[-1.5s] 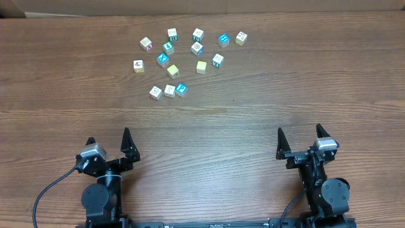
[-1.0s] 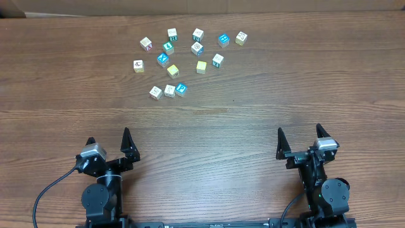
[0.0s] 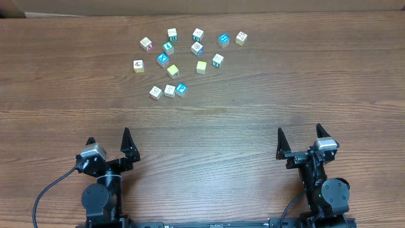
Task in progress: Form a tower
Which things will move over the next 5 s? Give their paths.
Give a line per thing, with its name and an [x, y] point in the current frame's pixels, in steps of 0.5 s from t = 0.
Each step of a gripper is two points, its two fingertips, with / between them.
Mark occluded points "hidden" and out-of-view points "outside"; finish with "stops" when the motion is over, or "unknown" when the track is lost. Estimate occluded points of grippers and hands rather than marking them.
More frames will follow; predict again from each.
robot's left gripper: [94, 139]/[125, 131] [94, 139]/[125, 131] [94, 139]/[125, 131] [94, 139]/[125, 130] [101, 128]/[134, 128] [57, 114]/[109, 120] [30, 3]/[91, 11] [83, 3]/[121, 1] [132, 37]/[136, 36] [156, 72]/[170, 72] [157, 86]/[173, 85]

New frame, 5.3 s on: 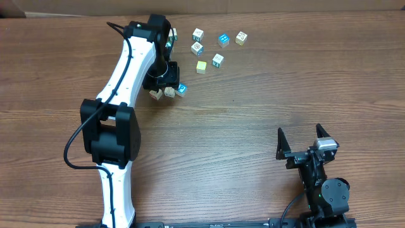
white block with yellow side: [170, 91] [170, 91] [170, 91] [170, 91] [170, 91] [170, 91] [171, 91] [170, 93] [169, 102] [172, 110] [167, 109]
blue letter P block: [181, 90] [181, 90] [182, 89] [182, 87] [184, 84] [186, 80] stops
robot's left gripper: [160, 89]/[177, 88] [159, 91]/[178, 89] [164, 99]/[181, 98] [160, 93]/[178, 92] [159, 99]/[177, 98] [161, 90]/[182, 89] [168, 92]/[175, 92] [168, 92]/[176, 92] [165, 104]/[171, 104] [171, 113]/[177, 113] [163, 107]/[169, 107]

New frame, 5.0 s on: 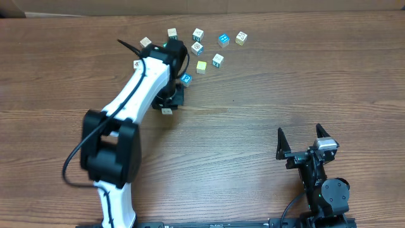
white block with yellow side: [167, 109] [144, 109] [120, 110] [102, 110] [104, 110] hidden hidden hidden hidden [107, 110] [107, 110]
robot's left gripper: [163, 107]/[169, 107] [123, 104]/[129, 103] [99, 101]/[105, 99] [97, 112]/[103, 110] [102, 112]/[107, 111] [103, 111]/[108, 111] [103, 110]/[110, 110] [102, 111]/[115, 109] [100, 111]/[120, 109] [103, 109]/[116, 108] [106, 108]/[113, 108]

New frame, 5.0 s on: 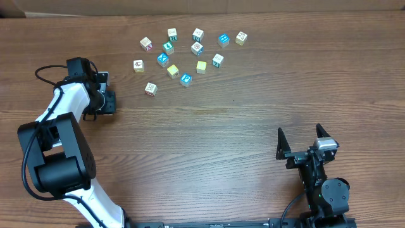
robot's left gripper: [106, 108]/[113, 108] [99, 106]/[118, 105] [89, 58]/[110, 56] [124, 71]/[145, 72] [139, 90]/[166, 86] [137, 90]/[165, 87] [140, 85]/[162, 83] [144, 85]/[158, 86] [145, 82]/[158, 84] [149, 86]/[158, 87] [147, 87]/[160, 88]

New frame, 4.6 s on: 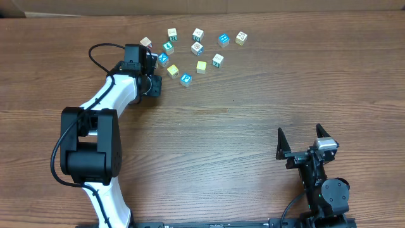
robot's left gripper: [149, 86]/[157, 87] [147, 87]/[159, 88] [150, 91]/[155, 92] [129, 86]/[135, 87] [103, 94]/[110, 94] [101, 103]/[107, 103] [106, 102]/[112, 103] [102, 101]/[107, 102] [104, 103]/[110, 103] [104, 103]/[110, 104] [102, 106]/[113, 106]

